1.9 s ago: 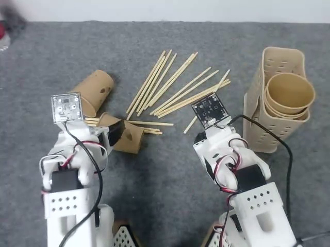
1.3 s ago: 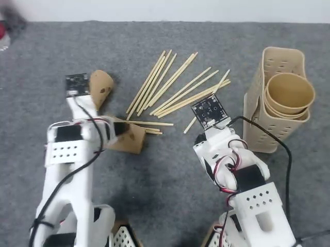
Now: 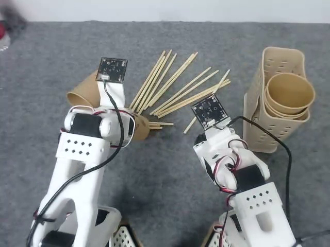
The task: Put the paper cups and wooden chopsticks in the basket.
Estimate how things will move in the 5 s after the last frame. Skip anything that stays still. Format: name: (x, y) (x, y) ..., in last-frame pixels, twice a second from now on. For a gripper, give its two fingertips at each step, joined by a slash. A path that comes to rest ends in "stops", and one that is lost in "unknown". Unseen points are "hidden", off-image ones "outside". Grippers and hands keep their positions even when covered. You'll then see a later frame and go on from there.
brown paper cup: (128, 125) (167, 88) (205, 51) (250, 54) (281, 74) (286, 79) (288, 85) (290, 92) (290, 92) (288, 94) (286, 97)
left gripper: (112, 123)/(124, 125) (148, 90)/(161, 95) (184, 57)/(198, 66) (235, 61)/(247, 72) (272, 78)/(287, 95) (274, 75)/(296, 102) (267, 57)/(291, 79) (260, 40)/(285, 56) (101, 30)/(131, 31) (73, 35)/(104, 32) (77, 43)/(108, 41)
right gripper: (199, 136)/(206, 133) (250, 142)/(257, 141) (302, 147)/(309, 150) (324, 154)/(329, 158) (325, 158)/(329, 162) (325, 158)/(329, 162) (324, 157)/(329, 161) (324, 155)/(329, 160) (318, 66)/(326, 69) (308, 56)/(316, 58) (297, 66)/(306, 68)

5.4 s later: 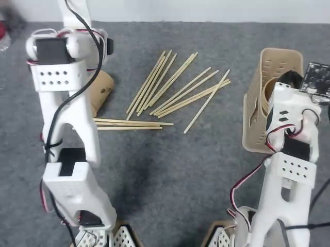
brown paper cup: (285, 99) (285, 100) (278, 107) (281, 103) (283, 99) (285, 96) stops
brown paper cup: (91, 93) (91, 93) (91, 93) (91, 93) (91, 93) (90, 92) (89, 89) (92, 71) (102, 30) (138, 3) (203, 11)
stack of brown paper cups: (283, 104) (283, 105) (276, 111) (279, 107) (282, 104) (283, 101) stops
left gripper: (80, 49)/(111, 47) (80, 50)/(111, 48) (75, 46)/(107, 44) (70, 66)/(99, 63) (65, 86)/(92, 82) (66, 97)/(90, 93) (76, 93)/(94, 90) (85, 76)/(101, 74) (93, 36)/(111, 37) (127, 10)/(146, 15) (190, 19)/(206, 30)
right gripper: (289, 74)/(298, 75) (289, 75)/(298, 77) (284, 81)/(293, 82) (262, 100)/(271, 100) (240, 118)/(249, 118) (227, 129)/(236, 129) (227, 129)/(236, 129) (228, 129)/(236, 129) (230, 129)/(239, 129) (275, 133)/(284, 134) outside

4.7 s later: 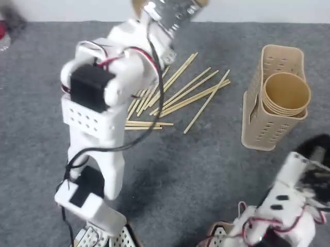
brown paper cup: (169, 1) (225, 17) (226, 17) (254, 50) (277, 75) (280, 72) (284, 68) (284, 68) (280, 72) (275, 77) (281, 72)
left gripper: (157, 8)/(175, 15) (211, 27)/(227, 40) (212, 27)/(228, 40) (242, 58)/(251, 72) (265, 82)/(271, 97) (266, 78)/(273, 93) (267, 74)/(275, 90) (268, 73)/(276, 89) (267, 76)/(275, 91) (266, 78)/(274, 94) (267, 70)/(280, 92)
right gripper: (320, 137)/(328, 140) outside outside outside outside outside outside outside outside (313, 62)/(322, 64) (321, 77)/(328, 79)

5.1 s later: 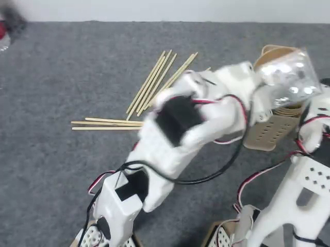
brown paper cup: (285, 96) hidden hidden (285, 96) (286, 96) hidden hidden hidden hidden hidden (316, 75)
brown paper cup: (282, 70) (279, 77) (281, 85) (286, 92) (288, 93) hidden hidden hidden hidden hidden (319, 72)
beige plastic basket: (274, 98) (274, 98) (274, 98) (274, 98) (276, 98) (278, 99) (277, 98) (275, 98) (278, 96) (281, 90) (287, 87)
stack of brown paper cups: (283, 101) hidden hidden (283, 101) hidden hidden hidden hidden hidden hidden (313, 79)
left gripper: (267, 68)/(281, 92) (139, 30)/(162, 38) (63, 23)/(92, 21) (72, 54)/(102, 52) (71, 84)/(98, 82) (69, 113)/(91, 109) (73, 124)/(91, 120) stops
right gripper: (323, 80)/(329, 82) (289, 46)/(298, 46) (290, 36)/(299, 36) (314, 61)/(324, 62) (281, 87)/(301, 81) (270, 92)/(292, 83) (270, 90)/(291, 82) (266, 94)/(284, 85) (271, 94)/(283, 85) (284, 89)/(289, 80) (294, 82)/(296, 74)

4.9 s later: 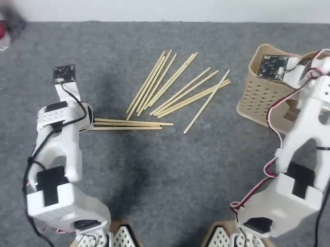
brown paper cup: (317, 77) (316, 67) (316, 58) hidden hidden hidden hidden hidden (301, 114) (301, 115) (303, 107)
brown paper cup: (319, 74) (318, 63) (318, 53) hidden hidden hidden hidden hidden (303, 111) (303, 112) (305, 104)
beige plastic basket: (287, 89) (286, 79) (286, 70) (282, 96) (284, 111) (274, 120) (274, 120) (273, 121) (272, 121) (272, 121) (273, 112)
stack of brown paper cups: (313, 81) (313, 72) (312, 62) hidden hidden hidden hidden hidden (298, 119) (298, 119) (300, 112)
right gripper: (294, 84)/(296, 76) (293, 75)/(296, 66) (293, 65)/(296, 57) (287, 91)/(291, 81) (291, 99)/(300, 82) (269, 103)/(278, 86) (260, 101)/(272, 85) (251, 98)/(265, 84) (242, 96)/(258, 83) (240, 97)/(256, 90) (245, 95)/(254, 88)

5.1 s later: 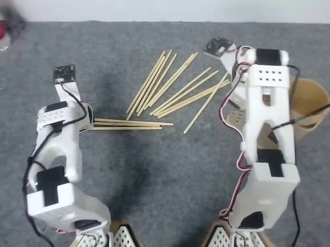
brown paper cup: (303, 105) (320, 64) (321, 82) (317, 84) (312, 82) (308, 79) (303, 72) (296, 61) (292, 55) stops
brown paper cup: (305, 102) (323, 61) (323, 80) (319, 81) (315, 79) (311, 76) (306, 68) (298, 57) (294, 51) stops
beige plastic basket: (273, 110) (289, 75) (286, 96) (285, 96) (282, 95) (279, 94) (275, 91) (272, 87) (270, 85) stops
stack of brown paper cups: (300, 110) (316, 69) (317, 86) (313, 88) (309, 87) (305, 84) (300, 77) (294, 66) (290, 60) stops
left gripper: (75, 126)/(92, 122) (75, 126)/(92, 122) (75, 126)/(92, 122) (75, 126)/(92, 122) (75, 126)/(92, 122) (75, 126)/(92, 122) (75, 126)/(92, 122) (75, 126)/(92, 122) (75, 126)/(92, 122) (41, 150)/(56, 141) (10, 176)/(23, 164)
right gripper: (246, 95)/(254, 87) (271, 75)/(273, 66) (273, 92)/(274, 78) (262, 82)/(265, 65) (254, 84)/(267, 73) (250, 86)/(266, 78) (251, 87)/(263, 78) (251, 85)/(262, 73) (249, 78)/(261, 64) (188, 95)/(194, 80) (137, 117)/(139, 102)

